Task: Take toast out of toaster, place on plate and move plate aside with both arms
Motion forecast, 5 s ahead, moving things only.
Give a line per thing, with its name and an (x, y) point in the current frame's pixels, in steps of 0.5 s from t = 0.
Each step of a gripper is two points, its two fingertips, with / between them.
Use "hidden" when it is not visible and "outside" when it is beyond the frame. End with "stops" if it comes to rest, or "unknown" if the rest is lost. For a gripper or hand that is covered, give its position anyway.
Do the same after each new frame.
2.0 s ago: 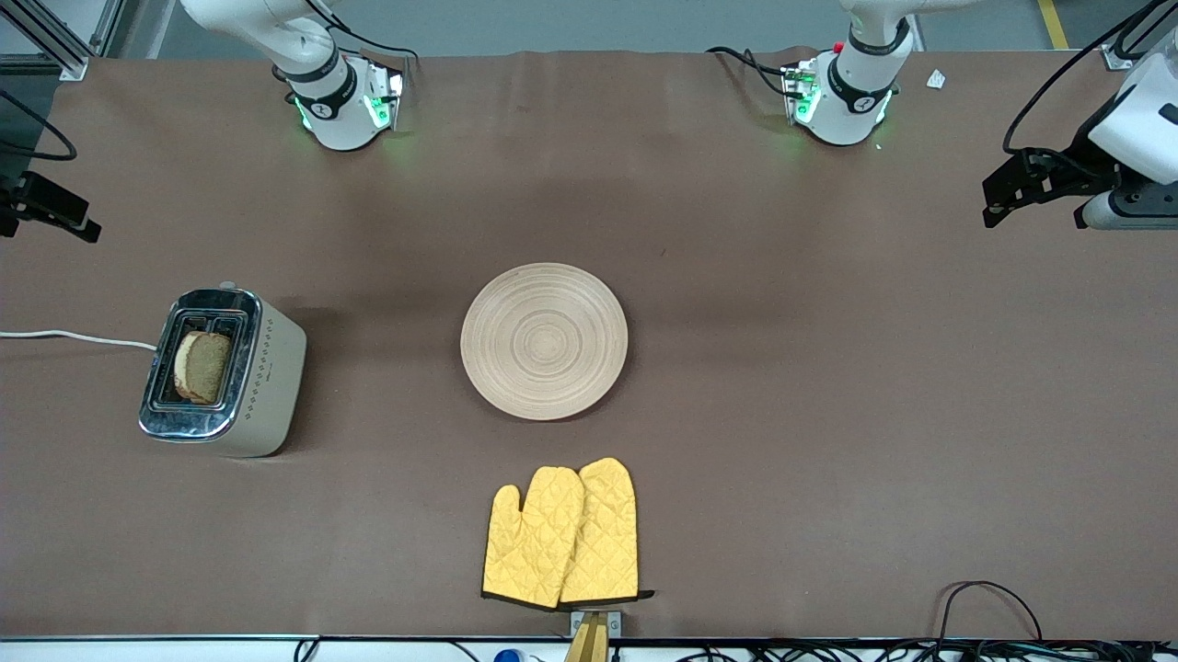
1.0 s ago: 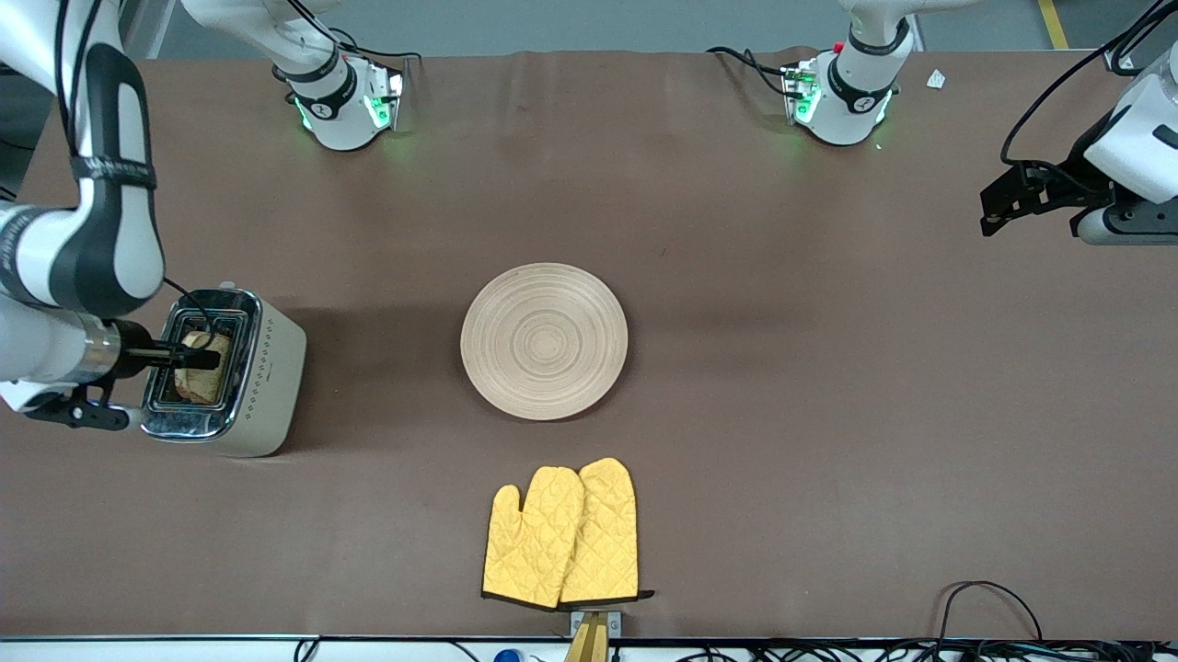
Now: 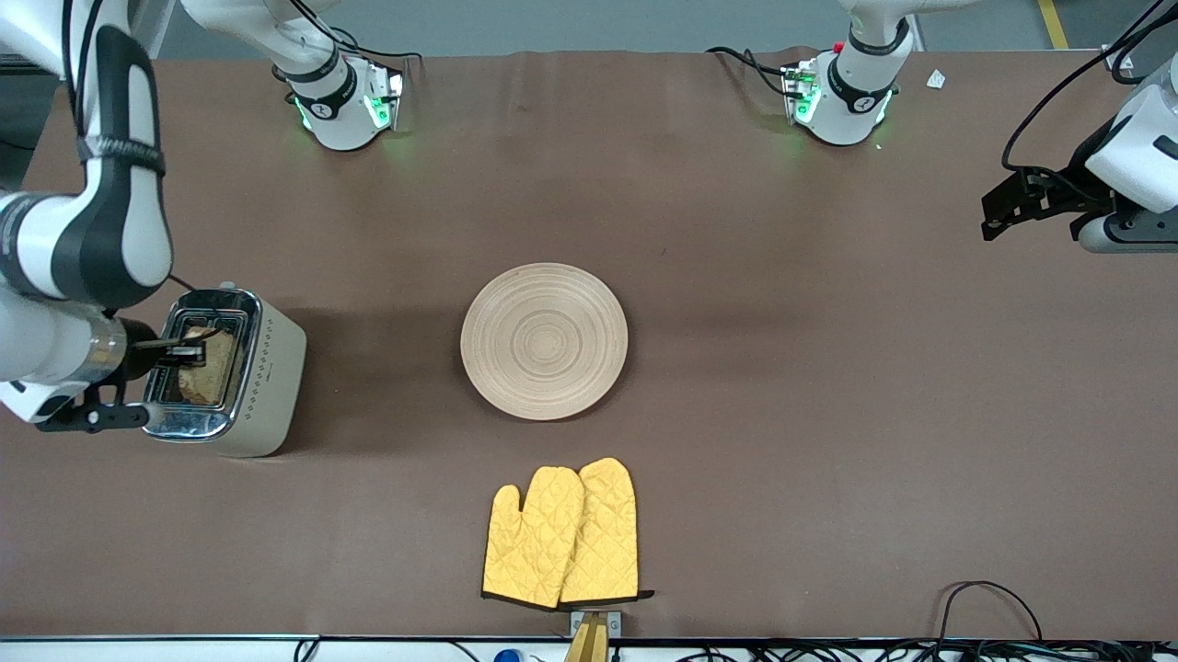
slice of toast: (204, 366) hidden hidden hidden hidden (554, 346) (536, 347) stops
robot's left gripper: (989, 233)/(1070, 233) (991, 233)/(1072, 233) (983, 242)/(1062, 242) (978, 247)/(1056, 247) (976, 248)/(1054, 248) (971, 248)/(1048, 249) (970, 249)/(1047, 250) (940, 267)/(1010, 270) (833, 328)/(883, 338) (751, 360)/(782, 377) (665, 350)/(682, 367)
robot's right gripper: (192, 359)/(198, 359) (300, 336)/(306, 336) (417, 331)/(423, 332) (481, 336)/(486, 338) (533, 339)/(537, 341) (533, 336)/(544, 342) (469, 344)/(515, 356) (373, 357)/(427, 363) (215, 367)/(275, 367) (192, 369)/(254, 367) (88, 352)/(159, 354)

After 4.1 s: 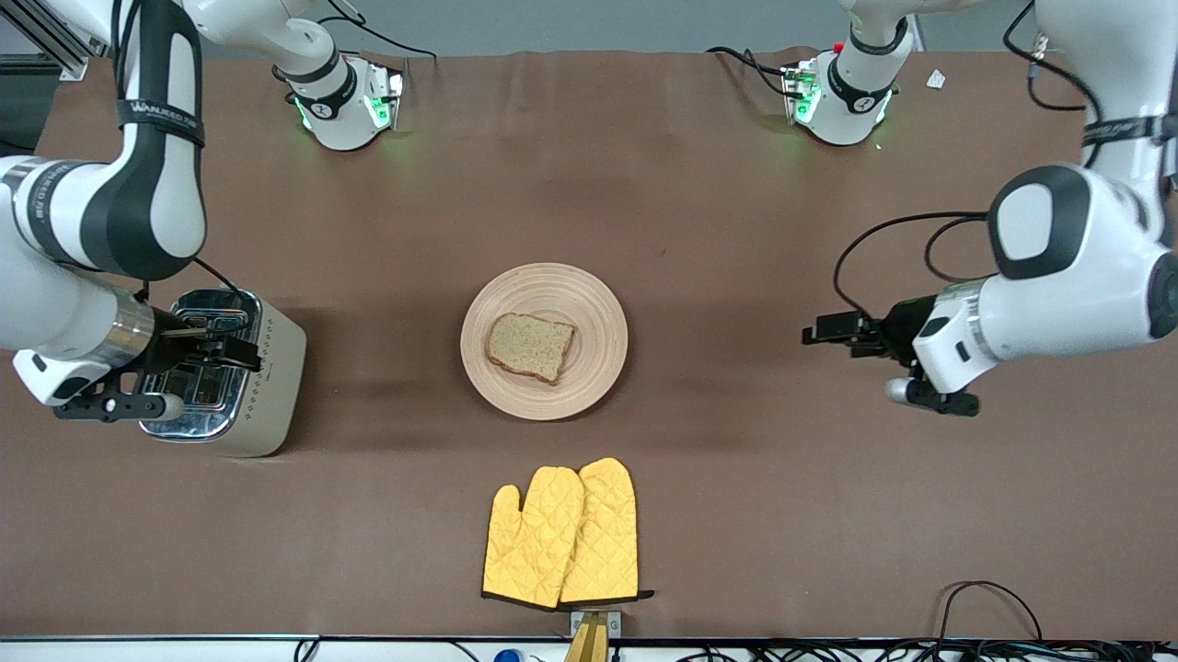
slice of toast: (530, 346) (530, 346) (530, 346) (530, 346) (530, 346) (540, 362) (600, 409) (709, 430) (809, 417) (841, 410) (845, 408)
round wooden plate: (543, 340) (543, 340) (543, 340) (543, 340) (543, 340) (553, 355) (617, 401) (728, 421) (827, 408) (857, 401) (861, 399)
robot's left gripper: (806, 337)/(850, 350) (725, 361)/(754, 378) (653, 348)/(667, 364) (618, 342)/(630, 351) (612, 338)/(618, 343) (619, 347)/(621, 348) (686, 397)/(688, 399) (832, 410)/(833, 411) (922, 391)/(923, 392) (930, 379)/(930, 379) (947, 386)/(950, 390)
robot's right gripper: (195, 366)/(256, 365) (182, 371)/(245, 369) (67, 345)/(140, 347) (58, 315)/(129, 314) (48, 323)/(121, 317) (30, 302)/(107, 296) (49, 270)/(126, 267) (36, 261)/(116, 259) (24, 257)/(104, 256) (30, 249)/(106, 248) (31, 248)/(107, 248)

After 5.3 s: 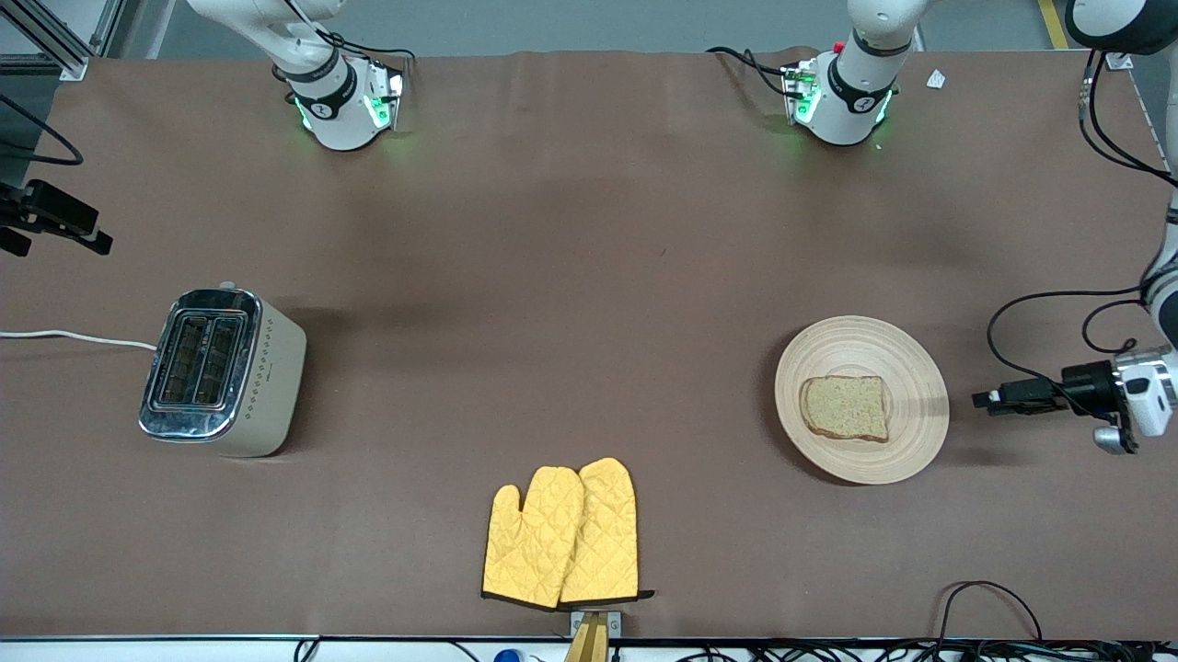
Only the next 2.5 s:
robot's left gripper: (976, 403)/(990, 410) (1020, 408)/(1058, 412) (1059, 373)/(1124, 378) (1070, 318)/(1147, 324) (1052, 251)/(1134, 255) (988, 219)/(1064, 224)

